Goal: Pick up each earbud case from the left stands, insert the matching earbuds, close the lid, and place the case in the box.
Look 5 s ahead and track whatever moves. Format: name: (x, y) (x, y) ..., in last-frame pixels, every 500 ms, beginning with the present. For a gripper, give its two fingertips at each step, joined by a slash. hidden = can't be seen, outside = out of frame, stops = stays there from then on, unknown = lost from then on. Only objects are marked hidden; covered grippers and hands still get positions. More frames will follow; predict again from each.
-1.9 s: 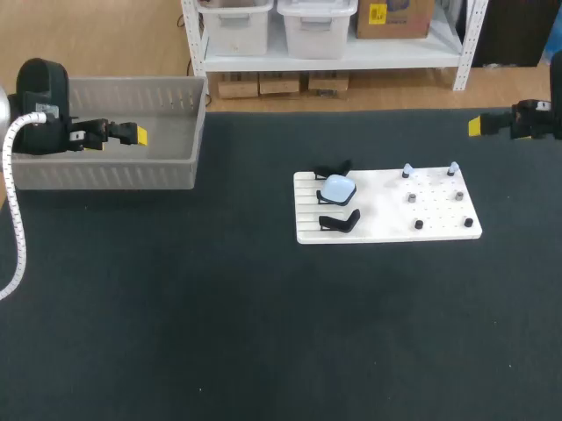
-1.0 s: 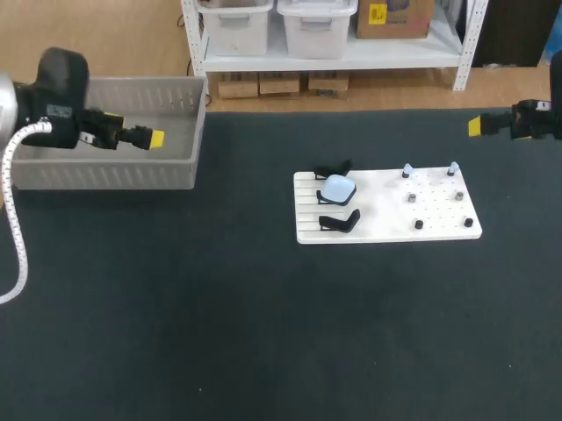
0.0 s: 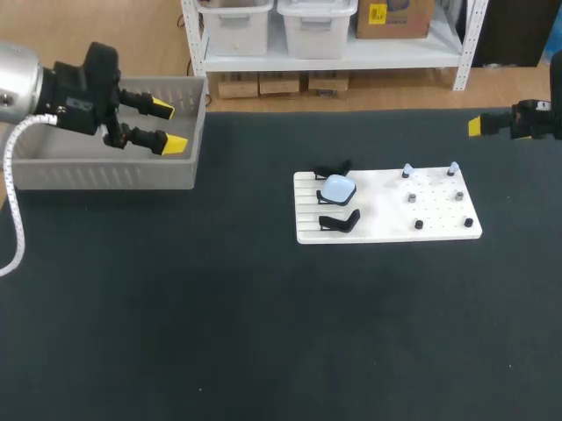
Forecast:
robot's left gripper: (171, 114)/(183, 143) (206, 124)/(207, 163) (242, 130)/(237, 166) (248, 131)/(241, 164) (264, 139)/(258, 172) (286, 155)/(279, 187) (297, 165)/(292, 197) (310, 171)/(305, 203) (320, 171)/(315, 199) (330, 174)/(325, 197) (331, 176)/(326, 197)

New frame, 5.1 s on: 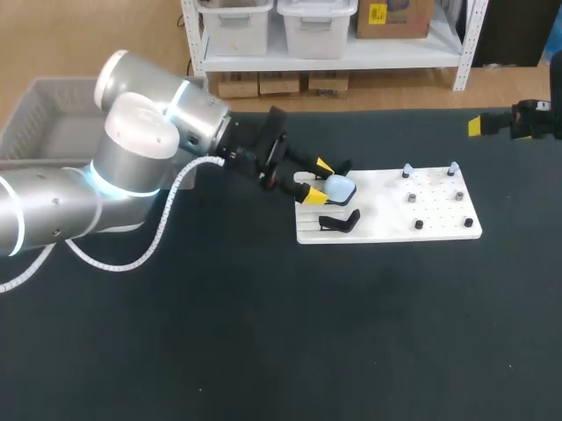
light blue earbud case: (338, 189) (338, 189) (338, 189) (338, 189) (338, 189) (338, 189) (338, 185) (336, 165) (337, 160) (338, 155) (338, 153)
robot's left gripper: (331, 176)/(326, 198) (327, 181)/(325, 198) (326, 183)/(324, 199) (327, 183)/(326, 197) (330, 183)/(329, 196) (334, 185)/(333, 197) (334, 187)/(333, 196) (329, 159)/(328, 169) (332, 146)/(330, 156) (334, 150)/(333, 160) (336, 152)/(335, 162)

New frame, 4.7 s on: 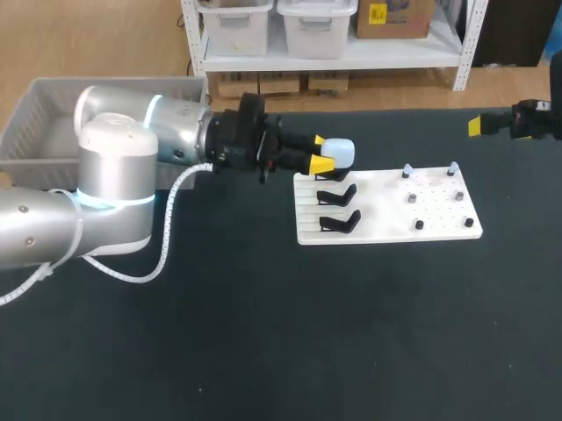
robot's right gripper: (472, 131)/(511, 134) (455, 138)/(493, 132) (401, 167)/(437, 152) (354, 172)/(392, 158) (340, 169)/(381, 158) (340, 169)/(381, 160) (342, 164)/(384, 158) (345, 161)/(387, 156) (346, 150)/(388, 145) (384, 137)/(427, 125) (424, 164)/(472, 151)

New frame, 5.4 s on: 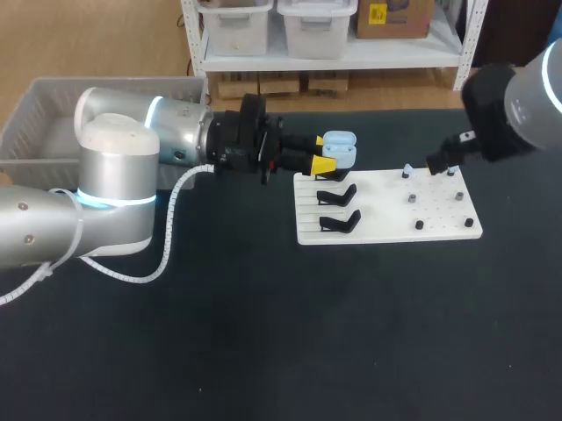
robot's right gripper: (434, 170)/(484, 155) (434, 164)/(483, 147) (438, 160)/(485, 143) (437, 158)/(483, 140) (438, 159)/(484, 140) (442, 167)/(486, 145) (442, 167)/(473, 151) (447, 168)/(468, 157) (447, 170)/(466, 162) stops

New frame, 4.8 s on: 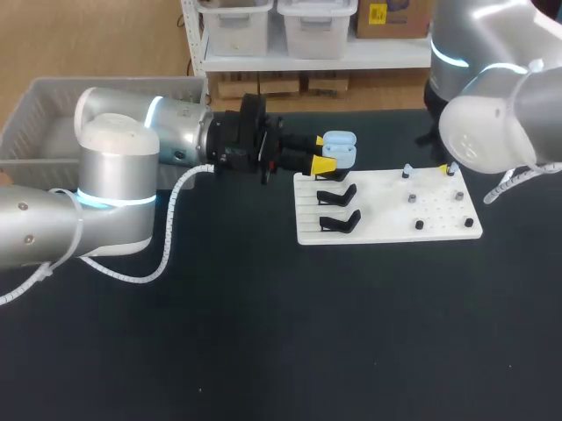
light blue earbud: (453, 168) (453, 168) (454, 166) (460, 158) (466, 150) (482, 146) (479, 144) (449, 140) (420, 137) (391, 135) (366, 138)
robot's right gripper: (446, 170)/(465, 163) (446, 171)/(464, 166) (447, 172)/(462, 168) (451, 171)/(459, 168) (461, 154)/(471, 151) (476, 149)/(486, 147) (473, 147)/(482, 144) (434, 138)/(445, 135) (397, 135)/(408, 133) (387, 137)/(398, 135) (365, 143)/(376, 144)

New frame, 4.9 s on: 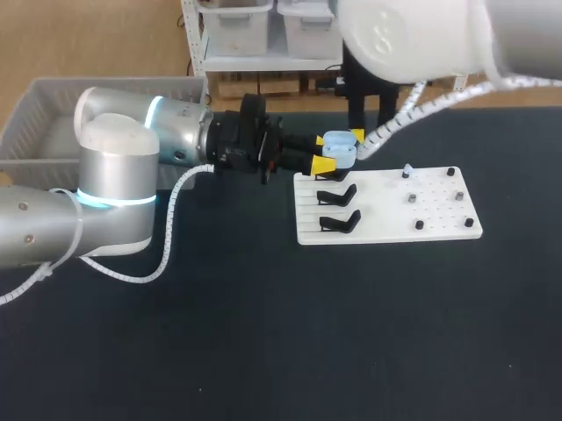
light blue earbud: (368, 138) (361, 138) (354, 137) (350, 135) (353, 133) (348, 138) (348, 140) (349, 142) (350, 144) (352, 149) (353, 150)
robot's right gripper: (368, 142)/(379, 142) (353, 138)/(364, 139) (350, 139)/(361, 141) (346, 136)/(357, 138) (354, 134)/(365, 136) (345, 137)/(355, 140) (346, 144)/(355, 147) (347, 142)/(357, 146) (349, 144)/(358, 148) (339, 126)/(377, 141) (395, 118)/(429, 124)

